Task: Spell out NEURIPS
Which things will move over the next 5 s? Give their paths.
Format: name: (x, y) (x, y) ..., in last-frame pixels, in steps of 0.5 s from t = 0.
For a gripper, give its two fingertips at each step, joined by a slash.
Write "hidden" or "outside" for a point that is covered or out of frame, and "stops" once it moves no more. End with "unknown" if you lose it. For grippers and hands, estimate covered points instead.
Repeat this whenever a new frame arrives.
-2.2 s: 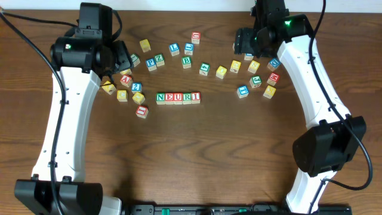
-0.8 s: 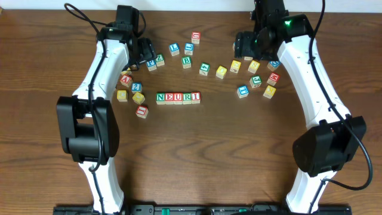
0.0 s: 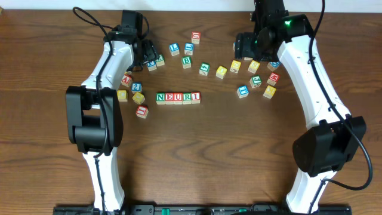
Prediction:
blue letter P block: (152, 64) (152, 64) (150, 67) (147, 69) (145, 68) hidden hidden (211, 100) (211, 100) hidden hidden
robot's left gripper: (138, 62)/(156, 56) (139, 65)/(157, 59) (140, 68)/(157, 62) (144, 70)/(153, 67) (143, 69)/(151, 66) (154, 60)/(163, 58) (200, 87)/(209, 88) (214, 100)/(222, 100) stops
robot's right gripper: (237, 51)/(260, 54) (237, 52)/(261, 54) (238, 52)/(261, 54) (237, 52)/(261, 54) (237, 52)/(262, 54) (242, 50)/(267, 53) (267, 46)/(292, 53) (268, 49)/(293, 55) stops

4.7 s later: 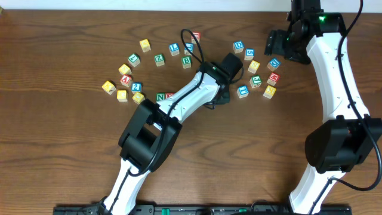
robot's left gripper: (212, 101)/(220, 101) (213, 100)/(222, 100) (213, 101)/(221, 100) (210, 99)/(218, 99) (208, 100)/(220, 99) (210, 79)/(225, 79) (137, 61)/(154, 57) (111, 63)/(126, 57) (113, 64)/(128, 59) stops
robot's right gripper: (268, 50)/(293, 56) (268, 50)/(293, 56) (268, 50)/(293, 57) (268, 50)/(293, 57) (268, 50)/(293, 57) (268, 51)/(293, 57) (255, 56)/(273, 60) (224, 75)/(231, 75) (218, 85)/(218, 85) (218, 91)/(218, 91) (217, 94)/(217, 94)

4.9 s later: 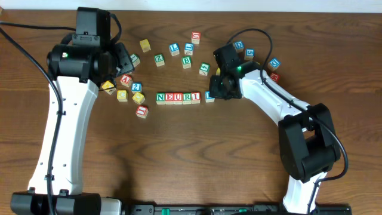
robot's right gripper: (217, 93)/(217, 93) (217, 94)/(217, 94) (214, 98)/(214, 98) (212, 94)/(212, 94) (212, 94)/(212, 94) (211, 95)/(211, 95) (211, 95)/(211, 95) (210, 95)/(210, 95) (210, 94)/(210, 94) (212, 97)/(212, 97) (219, 77)/(232, 77)

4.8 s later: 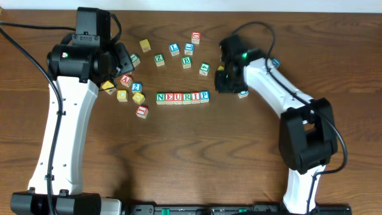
robot's right gripper: (220, 88)/(226, 88) (217, 66)/(235, 65) (227, 60)/(247, 61) (232, 57)/(256, 58) (238, 53)/(263, 56) (244, 45)/(268, 51) (252, 50)/(267, 55) (248, 61)/(261, 65) (250, 63)/(258, 66) (252, 64)/(258, 65) (254, 58)/(261, 59)

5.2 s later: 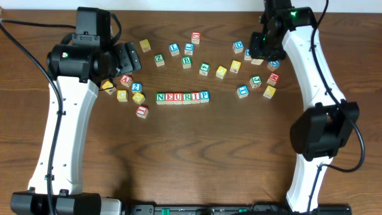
yellow letter S block: (258, 59) (233, 85) (227, 90) (221, 94) (218, 96) (216, 96) (215, 96) (212, 96) stops
robot's right gripper: (252, 56)/(260, 57) (227, 84)/(234, 84) (214, 92)/(222, 91) (215, 91)/(222, 91) (220, 82)/(226, 82) (226, 93)/(232, 93) (222, 93)/(228, 93) (218, 93)/(224, 93) (219, 89)/(224, 89) (213, 80)/(213, 80) (210, 86)/(210, 86)

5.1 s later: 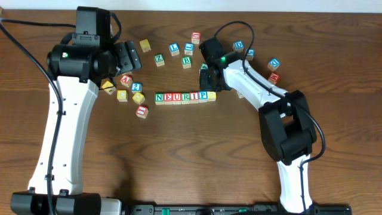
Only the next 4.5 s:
robot's left gripper: (106, 65)/(136, 57) (107, 65)/(136, 57) (106, 65)/(136, 57) (83, 65)/(113, 56) (58, 73)/(92, 59) stops
robot's right gripper: (210, 86)/(210, 86) (210, 86)/(210, 86) (212, 87)/(212, 87) (230, 56)/(235, 57) (251, 44)/(277, 47) (251, 44)/(284, 47) (251, 44)/(285, 48) (257, 43)/(291, 44) (275, 65)/(312, 63) (278, 114)/(312, 112)

